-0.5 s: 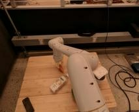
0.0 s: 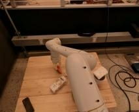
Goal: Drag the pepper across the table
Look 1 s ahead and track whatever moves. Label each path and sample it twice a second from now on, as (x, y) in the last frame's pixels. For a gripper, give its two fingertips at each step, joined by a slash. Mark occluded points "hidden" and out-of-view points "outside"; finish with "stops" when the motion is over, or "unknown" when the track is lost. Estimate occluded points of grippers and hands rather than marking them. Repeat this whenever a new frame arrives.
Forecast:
red pepper: (59, 70) (57, 71) (56, 73)
robot's right gripper: (58, 68)/(58, 68) (56, 69)/(56, 70) (55, 71)/(54, 71)

